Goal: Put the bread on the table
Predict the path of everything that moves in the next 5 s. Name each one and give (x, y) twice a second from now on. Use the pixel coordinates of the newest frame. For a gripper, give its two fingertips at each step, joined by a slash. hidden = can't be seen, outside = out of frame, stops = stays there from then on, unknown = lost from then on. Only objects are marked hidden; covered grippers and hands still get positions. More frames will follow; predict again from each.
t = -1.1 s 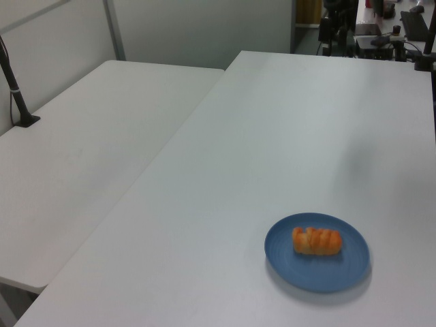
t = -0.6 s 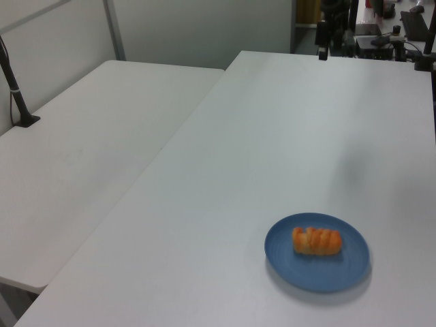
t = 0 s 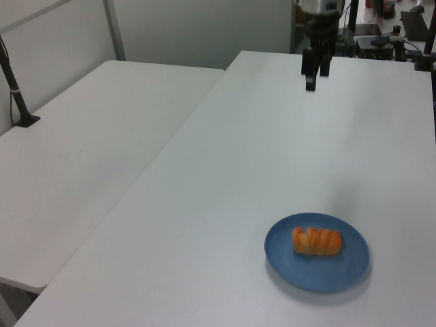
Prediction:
golden bread roll: (317, 242) (317, 242) (317, 242) (317, 241) (316, 239) (313, 197) (309, 123) (310, 74) (311, 62) (313, 75) (308, 86)
gripper: (323, 79)/(311, 92) (327, 125)/(317, 144) (323, 195)/(313, 218) (326, 226)/(321, 253) (324, 239)/(323, 248) (320, 200)/(319, 206) (316, 126)/(315, 129) (317, 77)/(316, 79) (315, 66)/(313, 67) (318, 78)/(316, 80) (313, 86)/(310, 92)

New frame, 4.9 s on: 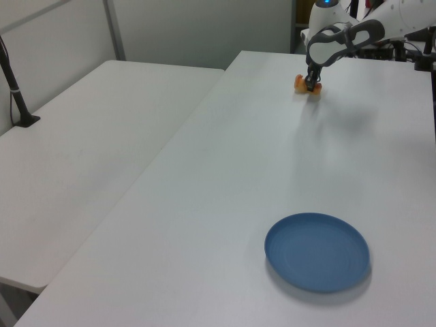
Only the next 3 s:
gripper: (312, 87)/(311, 90) (317, 84)/(311, 99) (316, 79)/(310, 95) (318, 71)/(311, 86) (313, 61)/(302, 75) (323, 58)/(310, 68) (338, 65)/(327, 76)

